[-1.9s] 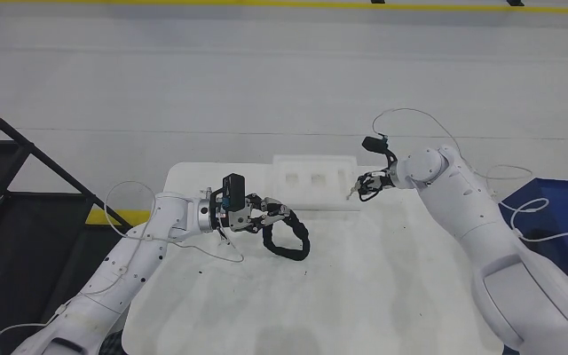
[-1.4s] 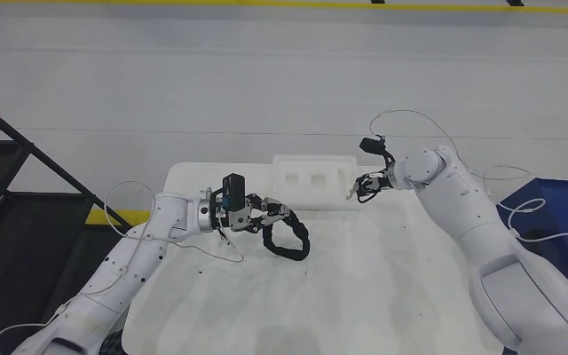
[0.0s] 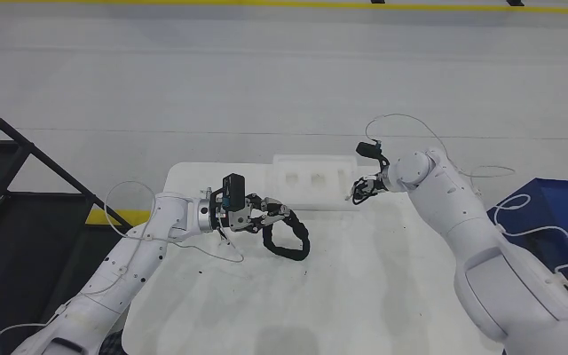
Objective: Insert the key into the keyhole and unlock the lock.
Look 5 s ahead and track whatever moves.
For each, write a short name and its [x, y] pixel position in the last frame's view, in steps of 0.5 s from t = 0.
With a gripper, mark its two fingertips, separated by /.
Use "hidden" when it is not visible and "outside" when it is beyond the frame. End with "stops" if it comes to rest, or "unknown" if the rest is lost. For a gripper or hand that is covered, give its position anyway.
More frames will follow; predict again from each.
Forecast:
robot's right gripper: [350, 192]/[350, 192] [347, 192]/[351, 192] [341, 195]/[355, 197] [339, 194]/[353, 188] [343, 206]/[355, 187] [344, 222]/[357, 182] [343, 221]/[357, 187] [343, 225]/[357, 184] [350, 225]/[350, 181] [349, 208]/[349, 190] [347, 205]/[346, 195]

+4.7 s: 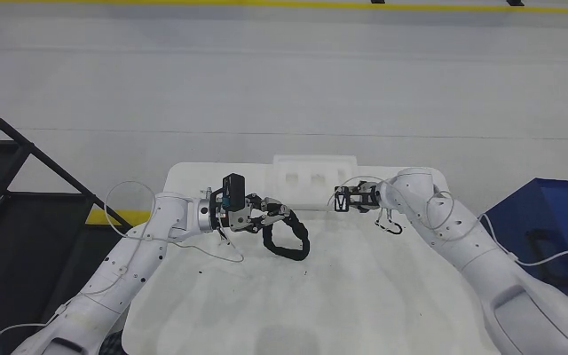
black chain lock: [286, 234] [286, 234] [286, 234] [286, 234] [286, 234] [286, 234] [289, 234] [293, 234] [296, 233] stops
small silver key: hidden hidden hidden [341, 198] [328, 220] [340, 212] [341, 211] [340, 219] stops
robot's left gripper: [285, 209]/[285, 211] [285, 209]/[285, 211] [285, 209]/[285, 211] [285, 209]/[285, 211] [285, 209]/[285, 211] [285, 209]/[285, 211] [291, 210]/[291, 212] [310, 217]/[310, 219] [315, 209]/[315, 211] [321, 212]/[322, 214] [324, 212]/[324, 214]
robot's right gripper: [348, 206]/[348, 191] [347, 200]/[347, 199] [346, 195]/[346, 194] [338, 197]/[339, 196] [329, 218]/[329, 217] [346, 206]/[346, 205] [341, 208]/[341, 207] [340, 218]/[340, 217] stops

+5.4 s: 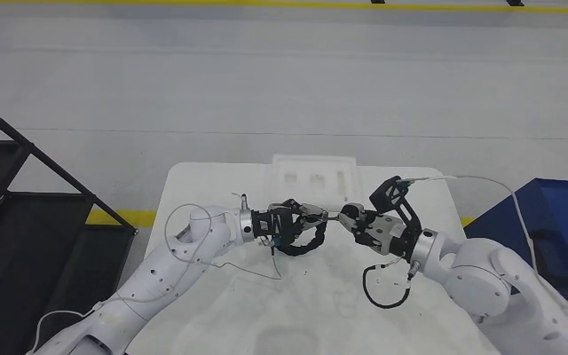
black chain lock: [300, 234] [301, 234] [299, 234] [298, 235] [297, 236] [297, 237] [298, 239] [299, 240] [300, 241] [303, 243] [306, 245]
small silver key: [337, 218] [335, 217] [331, 216] [328, 217] [324, 218] [323, 219] [329, 223] stops
robot's left gripper: [323, 212]/[323, 214] [324, 213]/[324, 214] [324, 211]/[324, 213] [324, 211]/[324, 213] [320, 209]/[320, 211] [313, 221]/[313, 223] [316, 222]/[315, 224] [316, 227]/[316, 229] [318, 226]/[318, 228] stops
robot's right gripper: [337, 215]/[337, 215] [336, 213]/[336, 212] [334, 213]/[335, 212] [327, 215]/[327, 214] [321, 229]/[340, 203] [344, 271]/[352, 208] [342, 271]/[348, 208] [350, 265]/[345, 202] [334, 245]/[332, 213] [327, 231]/[327, 230] [326, 230]/[326, 228]

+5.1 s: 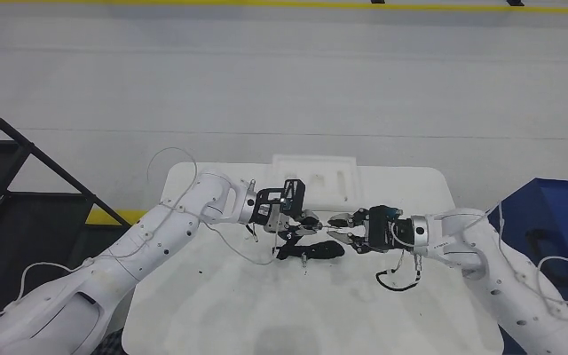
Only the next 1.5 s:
black chain lock: [307, 245] [300, 254] [299, 261] [300, 264]
small silver key: [330, 227] [324, 248] [327, 264] [329, 270]
robot's left gripper: [318, 226]/[318, 228] [300, 238]/[300, 240] [314, 240]/[311, 269] [295, 156]/[297, 207]
robot's right gripper: [326, 234]/[326, 224] [338, 260]/[342, 200] [346, 247]/[354, 189] [338, 215]/[343, 155]

